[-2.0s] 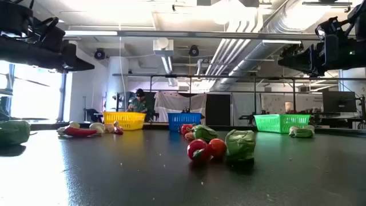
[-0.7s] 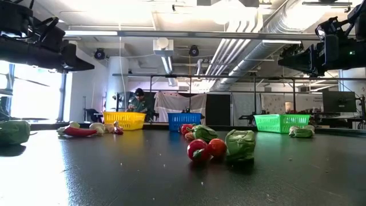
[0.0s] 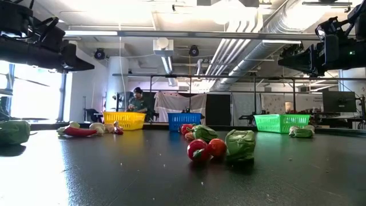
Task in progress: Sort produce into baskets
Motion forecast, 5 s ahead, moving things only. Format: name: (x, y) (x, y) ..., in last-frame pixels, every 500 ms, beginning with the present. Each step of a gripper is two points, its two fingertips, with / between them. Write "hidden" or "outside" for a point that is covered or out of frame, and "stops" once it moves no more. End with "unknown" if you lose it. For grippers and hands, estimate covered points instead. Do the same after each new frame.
green plastic basket: (282, 124) (282, 124) (282, 124) (282, 124) (282, 124) (282, 124) (282, 124) (278, 124) (270, 124) stops
left gripper: (94, 68)/(93, 66) (94, 62)/(93, 61) (94, 61)/(93, 60) (94, 61)/(93, 60) (94, 61)/(93, 60) (95, 61)/(94, 60) (96, 61)/(95, 60) (96, 55)/(95, 54) (97, 58)/(96, 57) (97, 58)/(96, 57) (98, 70)/(97, 69)
right gripper: (278, 62)/(278, 64) (278, 62)/(278, 64) (278, 58)/(278, 60) (276, 44)/(276, 45) (262, 51)/(264, 53) (261, 46)/(270, 77) (271, 102)/(275, 106) (263, 112)/(269, 114) (250, 113)/(253, 114) (252, 116)/(256, 116) (234, 98)/(236, 99)

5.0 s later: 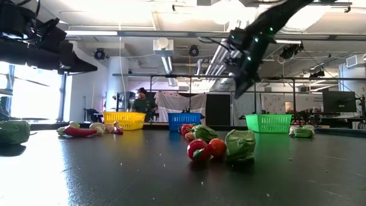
small green vegetable: hidden hidden hidden hidden hidden (202, 122) (190, 104) (186, 102) (187, 111) hidden hidden
left gripper: (98, 70)/(97, 69) (98, 70)/(97, 69) (98, 70)/(97, 68) (97, 70)/(96, 69) (97, 70)/(96, 69) (97, 70)/(96, 69) (97, 70)/(96, 69) (97, 71)/(96, 69) (98, 71)/(97, 70) (98, 71)/(97, 70) (101, 78)/(100, 77)
right gripper: (234, 98)/(236, 99) (202, 101)/(209, 103) (189, 115)/(201, 118) (192, 125)/(202, 126) (197, 126)/(202, 128) (200, 121)/(204, 122) (189, 101)/(193, 102) (185, 98)/(188, 99) (185, 108)/(189, 109) (182, 113)/(185, 113) (171, 96)/(173, 97)

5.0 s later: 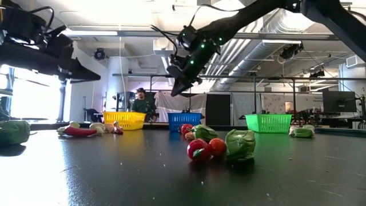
small pinkish-beige vegetable: (117, 125) (117, 125) (117, 125) (117, 125) (117, 126) (118, 126) (132, 110) (154, 67) (161, 43) (162, 41) (162, 40)
left gripper: (101, 78)/(100, 77) (104, 81)/(103, 80) (109, 91)/(109, 89) (114, 106)/(117, 104) (118, 117)/(121, 116) (119, 124)/(121, 123) (132, 109)/(134, 108) (153, 67)/(153, 65) (160, 43)/(160, 41) (161, 39)/(161, 38) (162, 38)/(162, 36)
right gripper: (171, 96)/(173, 97) (174, 85)/(176, 86) (199, 81)/(201, 83) (205, 82)/(208, 84) (206, 83)/(208, 85) (207, 85)/(209, 87) (204, 81)/(206, 84) (186, 60)/(188, 62) (163, 45)/(165, 47) (159, 39)/(160, 42) (159, 39)/(160, 41)

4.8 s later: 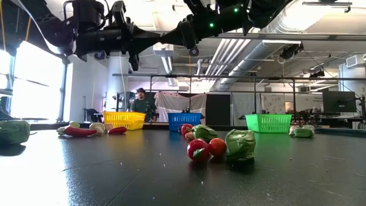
small pinkish-beige vegetable: (161, 39) (162, 40) (199, 57) (233, 80) (257, 107) (264, 119) hidden hidden hidden hidden hidden
left gripper: (162, 38)/(162, 36) (162, 39)/(162, 36) (161, 51)/(161, 46) (159, 60)/(160, 53) (159, 63)/(159, 57) (158, 67)/(159, 61) (157, 70)/(159, 64) (157, 73)/(158, 68) (158, 76)/(159, 71) (145, 83)/(146, 80) (112, 97)/(114, 94)
right gripper: (158, 39)/(160, 41) (159, 39)/(160, 41) (197, 56)/(199, 58) (232, 80)/(235, 81) (254, 106)/(259, 107) (255, 112)/(262, 112) (244, 97)/(250, 98) (225, 89)/(229, 91) (210, 93)/(213, 96) (206, 92)/(209, 95) (206, 93)/(209, 95)

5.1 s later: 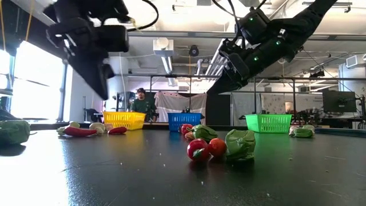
long red chili pepper: (79, 132) (79, 132) (80, 132) (87, 122) (118, 96) (125, 105) hidden hidden hidden hidden hidden
left gripper: (105, 100)/(108, 97) (90, 123)/(95, 120) (84, 134)/(89, 132) (91, 126)/(95, 124) (122, 97)/(125, 95) (128, 105)/(131, 104) (129, 112)/(135, 111) (137, 98)/(142, 96) (146, 80)/(148, 77) stops
right gripper: (206, 93)/(209, 95) (205, 92)/(208, 95) (205, 92)/(208, 95) (205, 92)/(208, 95) (206, 93)/(209, 95) (205, 92)/(208, 95) (204, 90)/(207, 93) (203, 89)/(206, 93) (201, 89)/(205, 93) (189, 100)/(193, 104) (180, 121)/(185, 124)

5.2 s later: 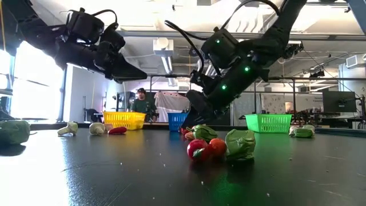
round red fruit: (187, 129) (194, 118) (226, 102) (255, 107) (257, 117) hidden hidden hidden hidden hidden hidden
left gripper: (146, 78)/(148, 75) (146, 78)/(148, 75) (146, 79)/(148, 75) (146, 80)/(148, 76) (146, 80)/(148, 76) (146, 80)/(148, 76) (146, 80)/(148, 76) (136, 84)/(139, 80) (88, 101)/(94, 96) (40, 117)/(49, 112) (1, 130)/(13, 125)
right gripper: (178, 130)/(184, 132) (192, 117)/(196, 119) (225, 100)/(228, 101) (253, 106)/(257, 107) (252, 115)/(258, 116) (249, 115)/(256, 115) (232, 107)/(237, 108) (219, 100)/(222, 103) stops

